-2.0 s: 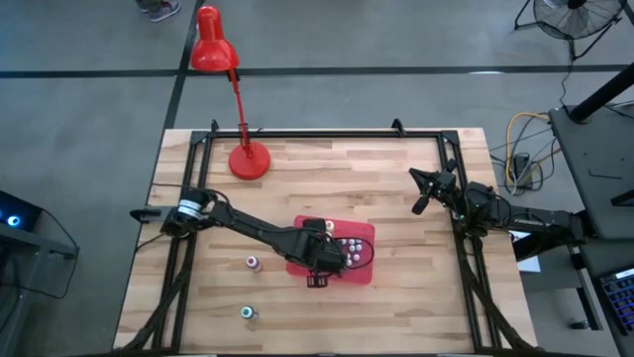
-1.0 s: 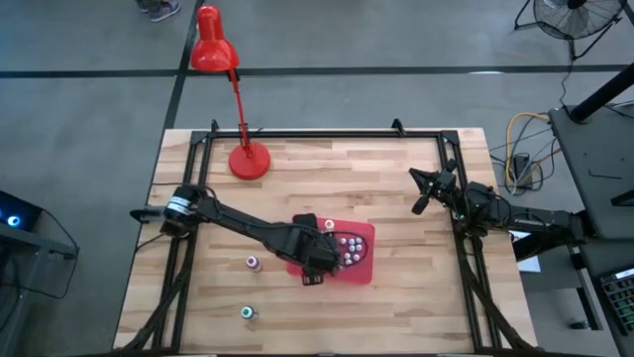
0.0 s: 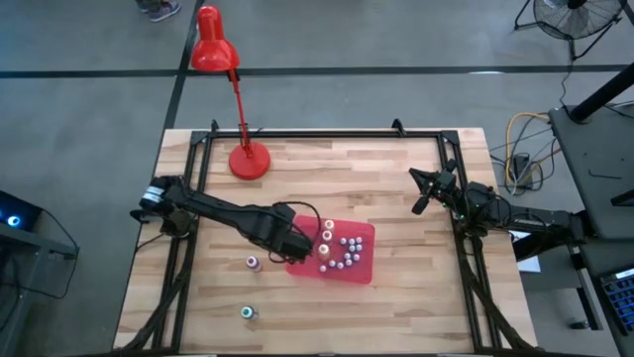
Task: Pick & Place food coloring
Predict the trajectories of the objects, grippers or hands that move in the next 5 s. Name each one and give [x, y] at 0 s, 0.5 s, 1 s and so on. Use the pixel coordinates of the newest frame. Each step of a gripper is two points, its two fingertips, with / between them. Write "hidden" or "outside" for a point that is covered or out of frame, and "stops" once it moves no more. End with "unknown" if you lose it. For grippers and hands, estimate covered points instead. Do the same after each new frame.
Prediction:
robot's left gripper: [267, 229]/[282, 240] [250, 244]/[266, 254] [246, 258]/[261, 268] [252, 260]/[264, 268] [256, 261]/[262, 265] [270, 246]/[275, 252] [289, 225]/[293, 232] [300, 222]/[301, 229] [310, 225]/[311, 232] [315, 227]/[315, 235] [315, 224]/[315, 238]

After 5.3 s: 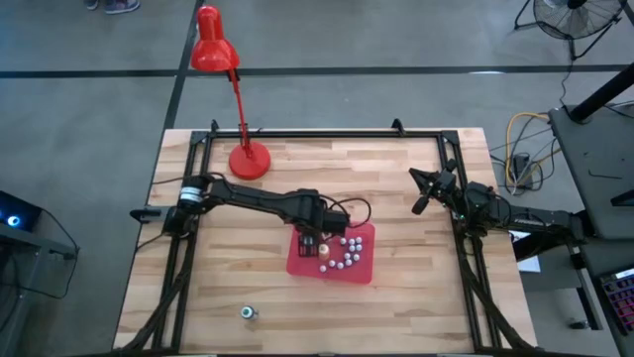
robot's left gripper: [312, 217]/[312, 232] [288, 218]/[294, 231] [274, 233]/[285, 244] [252, 262]/[265, 271] [243, 281]/[255, 293] [247, 303]/[258, 314] [248, 308]/[259, 318] [250, 309]/[257, 317] [249, 310]/[255, 317] [257, 294]/[262, 301] [273, 271]/[278, 279]

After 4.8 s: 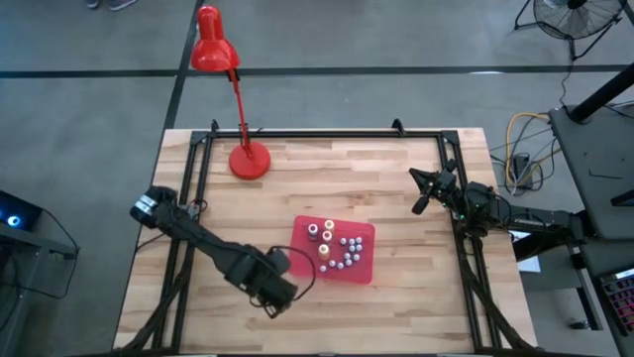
robot's left gripper: [266, 281]/[270, 288] [282, 256]/[286, 263] [295, 238]/[299, 246] [299, 238]/[300, 246] [307, 241]/[307, 249] [312, 242]/[311, 250] [312, 242]/[311, 251] [314, 238]/[312, 251] [316, 230]/[315, 246] [290, 201]/[291, 216] [259, 188]/[262, 201]

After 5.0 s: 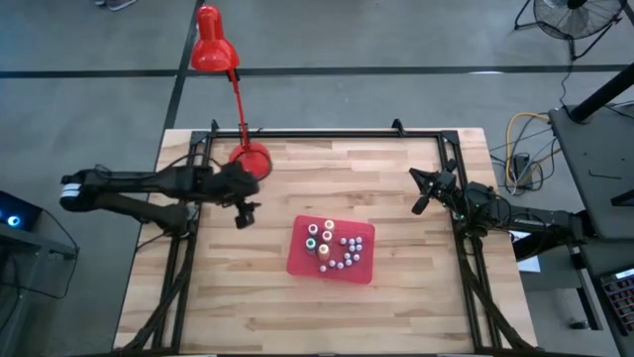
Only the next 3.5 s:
robot's left gripper: [259, 188]/[262, 201] [251, 188]/[257, 198] [254, 192]/[259, 202] [253, 189]/[258, 197] [251, 184]/[255, 193] stops

